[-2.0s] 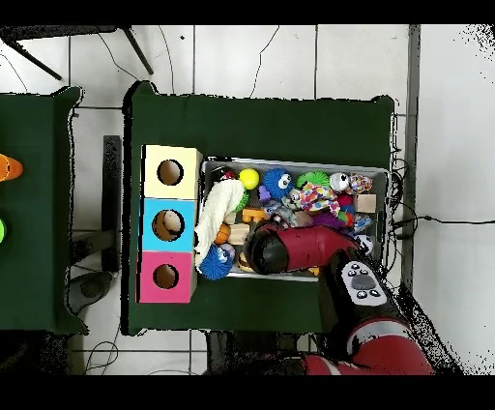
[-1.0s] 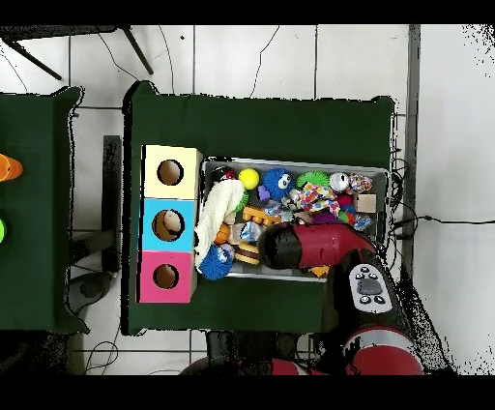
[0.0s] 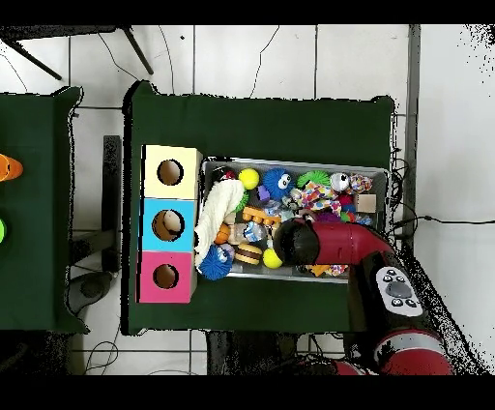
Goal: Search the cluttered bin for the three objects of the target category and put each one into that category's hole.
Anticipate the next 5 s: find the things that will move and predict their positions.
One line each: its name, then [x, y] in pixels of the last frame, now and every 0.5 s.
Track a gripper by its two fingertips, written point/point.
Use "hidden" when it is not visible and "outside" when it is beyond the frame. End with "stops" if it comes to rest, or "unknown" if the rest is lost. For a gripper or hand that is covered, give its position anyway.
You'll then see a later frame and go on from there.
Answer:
blue and white wrapped toy: [254, 231] [253, 231] [250, 231] [249, 231] [246, 223] stops
gripper: [295, 231]/[306, 222] [291, 231]/[302, 222] [285, 239]/[296, 230] [278, 239]/[289, 229] [264, 223]/[274, 213] [255, 219]/[262, 211] [257, 217]/[257, 217] [256, 219]/[258, 215] [256, 219]/[265, 208] [255, 219]/[264, 209] [260, 222]/[269, 212]

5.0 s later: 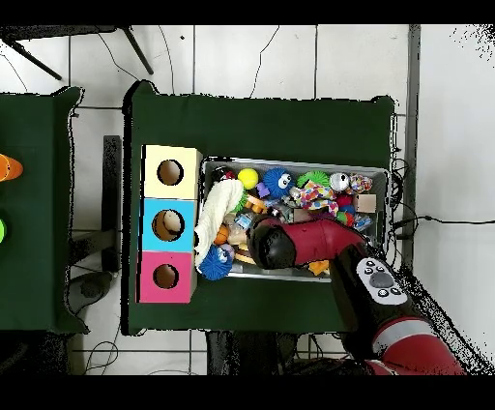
small red doll keychain: hidden [285, 221] [285, 221] [285, 221] [285, 221] [283, 221] [263, 230] [238, 234] [220, 234] [195, 245] [172, 260]
gripper: [260, 222]/[269, 212] [269, 225]/[279, 216] [270, 225]/[280, 215] [271, 225]/[280, 215] [273, 223]/[275, 221] [271, 225]/[272, 223] [254, 238]/[255, 236] [231, 232]/[233, 230] [209, 227]/[210, 225] [187, 247]/[189, 244] [167, 259]/[168, 256]

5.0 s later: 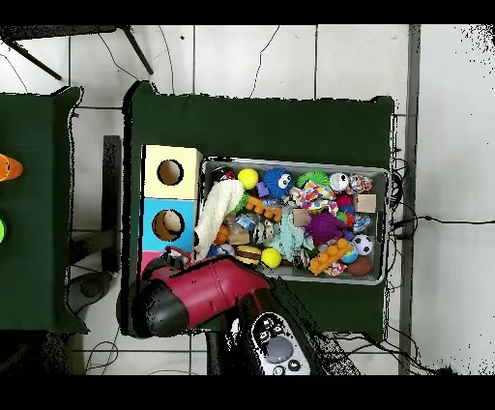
gripper: [171, 257]/[172, 255] [160, 262]/[162, 260] [165, 259]/[166, 256] [167, 257]/[168, 255] stops

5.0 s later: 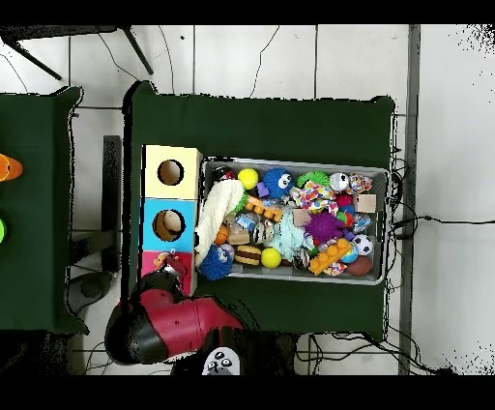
gripper: [170, 259]/[171, 257] [170, 260]/[172, 258] [171, 260]/[172, 259] [171, 261]/[173, 259] [172, 262]/[174, 260] [173, 262]/[174, 260] [173, 262]/[175, 260] [174, 263]/[175, 261] [175, 271]/[183, 259] stops

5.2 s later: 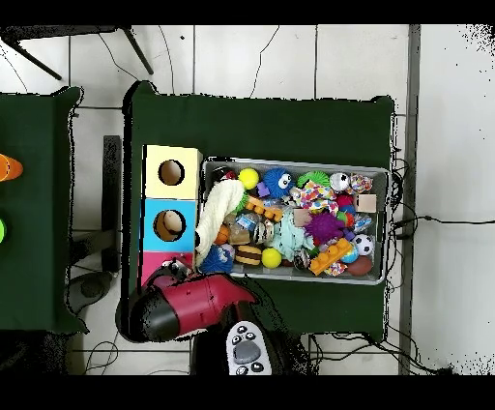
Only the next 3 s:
gripper: [174, 272]/[183, 259] [176, 276]/[185, 264] [180, 285]/[189, 273] [181, 288]/[191, 275] [183, 290]/[193, 278] [188, 291]/[198, 279] [190, 286]/[201, 274]

